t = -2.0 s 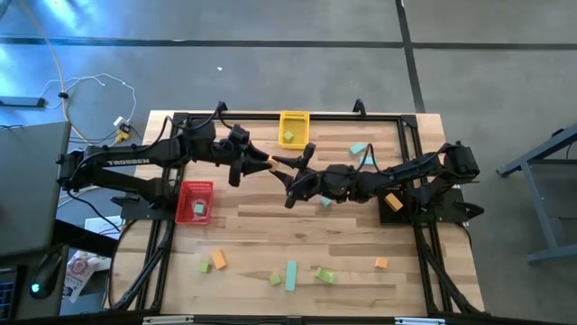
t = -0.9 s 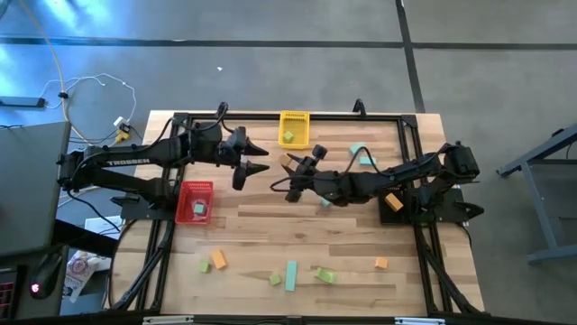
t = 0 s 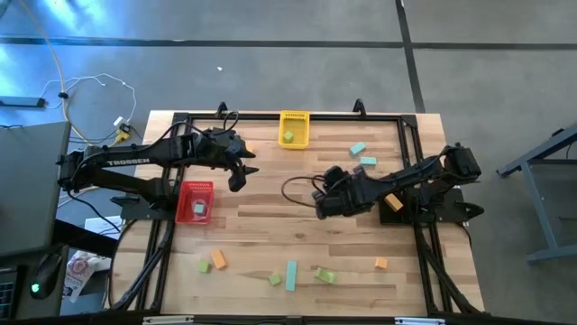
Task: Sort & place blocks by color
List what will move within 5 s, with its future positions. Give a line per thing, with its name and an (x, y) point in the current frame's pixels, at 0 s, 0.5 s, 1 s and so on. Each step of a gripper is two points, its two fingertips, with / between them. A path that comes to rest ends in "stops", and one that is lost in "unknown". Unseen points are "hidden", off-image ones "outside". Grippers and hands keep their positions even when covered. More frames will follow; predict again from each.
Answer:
robot's left gripper: (255, 157)/(258, 169) (255, 157)/(258, 169) (255, 157)/(258, 169) (254, 161)/(257, 173) (253, 174)/(254, 186) stops
robot's right gripper: (329, 177)/(334, 174) (368, 192)/(374, 191) (383, 210)/(390, 209) (387, 211)/(398, 209) (380, 201)/(392, 199) (360, 180)/(372, 175) (361, 167)/(368, 158) (370, 167)/(373, 156) stops

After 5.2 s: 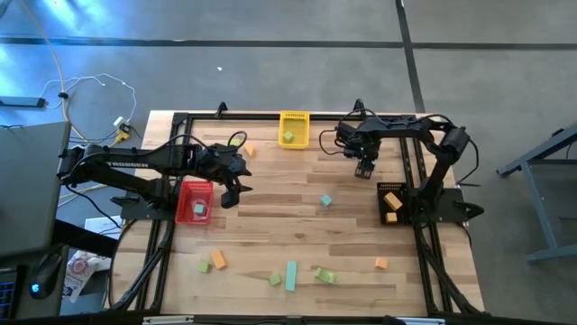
teal rectangular block: hidden hidden hidden hidden (286, 179) (275, 175) (270, 170) (266, 170) (263, 170) hidden hidden
robot's left gripper: (252, 176)/(252, 189) (252, 176)/(252, 189) (252, 176)/(252, 188) (253, 175)/(255, 187) (259, 171)/(260, 185) (264, 168)/(265, 181) (269, 164)/(270, 178) (271, 164)/(271, 175) (268, 168)/(269, 174) (246, 176)/(248, 182) (219, 184)/(222, 189)
robot's right gripper: (368, 169)/(371, 161) (367, 169)/(369, 166) (348, 176)/(350, 172) (313, 182)/(314, 178) (286, 187)/(287, 182) (274, 180)/(275, 174) (268, 179)/(269, 173) (265, 179)/(266, 174) (266, 185)/(269, 172) (269, 187)/(272, 173) (272, 184)/(275, 171)

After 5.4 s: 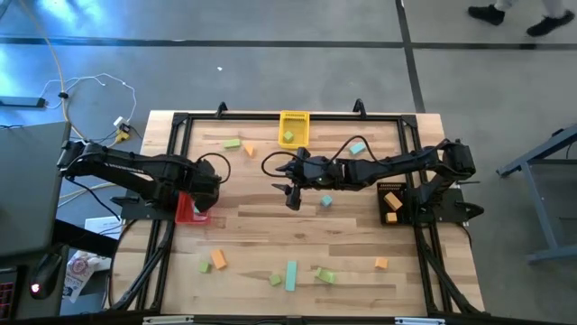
robot's left gripper: (197, 183)/(201, 188) (197, 188)/(201, 193) (197, 185)/(202, 192) (204, 185)/(210, 194) (212, 185)/(217, 194) (213, 184)/(218, 193) (216, 184)/(221, 194) (217, 184)/(221, 194) (219, 184)/(224, 194) (225, 184)/(229, 194) (224, 185)/(229, 194)
robot's right gripper: (272, 185)/(276, 171) (273, 185)/(276, 172) (282, 174)/(288, 162) (297, 155)/(306, 147) (313, 146)/(323, 140) (326, 139)/(336, 135) (329, 160)/(339, 155) (328, 198)/(337, 190) (328, 240)/(335, 229) (313, 269)/(319, 257) (310, 281)/(314, 267)

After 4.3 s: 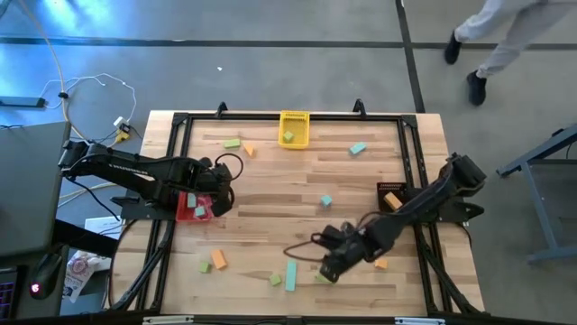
green arch block: (325, 275) hidden hidden hidden hidden hidden hidden (279, 167) (285, 138) (289, 120) (290, 122)
robot's left gripper: (224, 184)/(229, 194) (225, 184)/(229, 194) (224, 185)/(229, 194) (224, 185)/(229, 194) (224, 185)/(229, 194) (224, 185)/(229, 194) (225, 181)/(230, 191) (229, 174)/(234, 184) (238, 169)/(242, 179) (236, 146)/(242, 155) (228, 133)/(235, 141)
robot's right gripper: (320, 261)/(326, 249) (312, 275)/(316, 263) (319, 277)/(323, 263) (326, 282)/(331, 269) (328, 282)/(332, 269) (329, 278)/(331, 272) (312, 250)/(315, 244) (291, 190)/(295, 184) (289, 144)/(293, 140) (294, 120)/(299, 116) (291, 131)/(295, 127)

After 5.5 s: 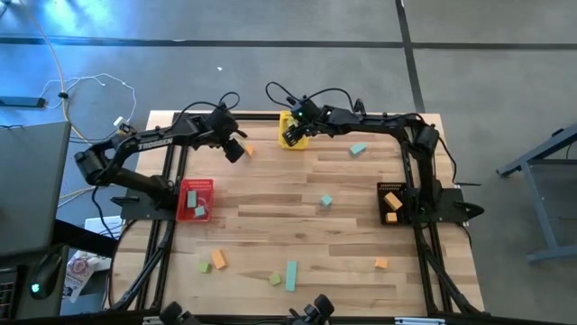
orange triangular block: (249, 150) (249, 150) (249, 150) (249, 151) (252, 154) (253, 154) (255, 155) (260, 156) hidden hidden hidden
robot's left gripper: (229, 136)/(236, 144) (244, 137)/(246, 147) (246, 141)/(246, 151) (246, 144)/(245, 153) (249, 146)/(248, 155) (252, 148)/(251, 156) (253, 153)/(253, 155) (257, 157)/(257, 158) (269, 163)/(269, 164) (282, 173)/(282, 174) (293, 185)/(292, 186)
robot's right gripper: (290, 132)/(297, 126) (288, 125)/(295, 119) (285, 129)/(293, 122) (285, 132)/(292, 125) (286, 133)/(293, 125) (286, 133)/(293, 125) (286, 133)/(293, 125) (284, 148)/(290, 139) (283, 168)/(286, 156) (289, 180)/(292, 168) (293, 188)/(297, 176)

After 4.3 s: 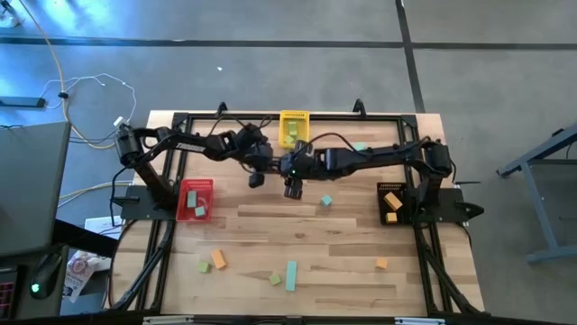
robot's left gripper: (277, 169)/(277, 170) (289, 179)/(289, 180) (297, 191)/(296, 192) (298, 195)/(298, 196) (298, 196)/(297, 197) (297, 191)/(296, 199) (288, 193)/(287, 203) (283, 191)/(283, 200) stops
robot's right gripper: (284, 175)/(287, 163) (293, 186)/(297, 174) (296, 190)/(301, 178) (297, 192)/(299, 185) (297, 193)/(299, 188) (304, 191)/(307, 185) (323, 189)/(327, 184) (342, 189)/(346, 185) (345, 192)/(349, 188) (372, 188)/(377, 185) (397, 192)/(403, 191)

